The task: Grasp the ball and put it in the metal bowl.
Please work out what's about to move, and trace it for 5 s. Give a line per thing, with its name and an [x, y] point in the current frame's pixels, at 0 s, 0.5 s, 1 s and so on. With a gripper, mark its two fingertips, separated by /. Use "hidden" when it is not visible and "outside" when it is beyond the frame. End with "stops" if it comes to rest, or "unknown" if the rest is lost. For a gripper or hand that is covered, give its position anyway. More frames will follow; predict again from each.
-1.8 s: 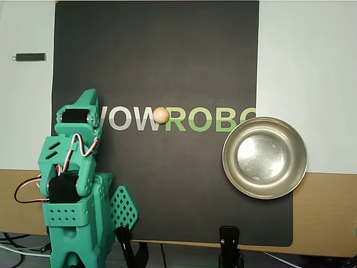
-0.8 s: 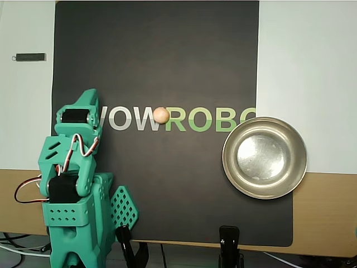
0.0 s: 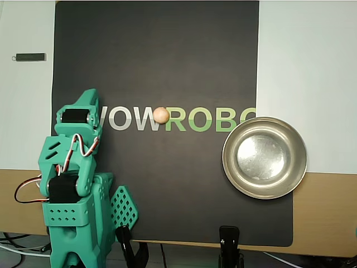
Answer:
green robot gripper: [91, 90]/[94, 94] [91, 90]/[94, 94] [91, 90]/[94, 94] [91, 90]/[94, 94] [88, 94]/[91, 99] [84, 99]/[87, 104] [81, 104]/[82, 110] [92, 99]/[94, 105] [109, 101]/[110, 107] [126, 109]/[126, 114] [141, 114]/[140, 119]

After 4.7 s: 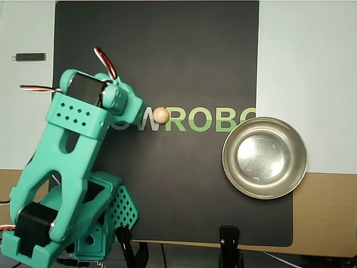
green robot gripper: [133, 112]/[132, 117] [146, 116]/[144, 121] [157, 117]/[154, 122] [158, 116]/[155, 122] [160, 115]/[156, 123] [162, 111]/[156, 123] [165, 108]/[156, 124] [167, 106]/[157, 124] stops

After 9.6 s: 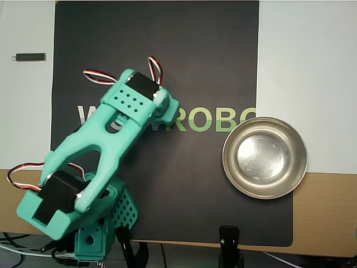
green robot gripper: [164, 104]/[156, 122] [164, 103]/[156, 121] [165, 103]/[157, 120] [165, 103]/[157, 120] [165, 106]/[157, 121] [164, 108]/[157, 121] [167, 106]/[160, 118] [166, 104]/[162, 117] [166, 109]/[168, 123] [185, 115]/[189, 129] [204, 121]/[211, 134]

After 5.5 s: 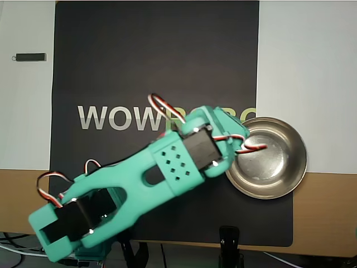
small peach-colored ball: hidden hidden hidden [283, 151] hidden hidden [266, 175] stops
green robot gripper: [228, 129]/[234, 143] [264, 144]/[268, 159] [277, 151]/[280, 166] [278, 147]/[281, 167] [278, 143]/[282, 167] [270, 135]/[275, 159] [256, 123]/[263, 146] [185, 89]/[195, 109] [139, 78]/[149, 96] [104, 73]/[112, 91] [85, 70]/[91, 84]

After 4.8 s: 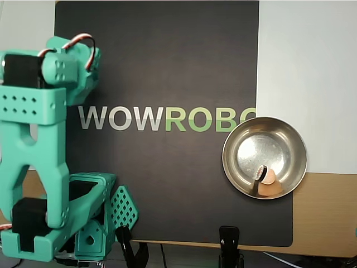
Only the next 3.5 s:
green robot gripper: [83, 71]/[90, 88] [88, 69]/[93, 80] [93, 69]/[95, 74] [97, 74]/[99, 78] [102, 89]/[105, 93] stops

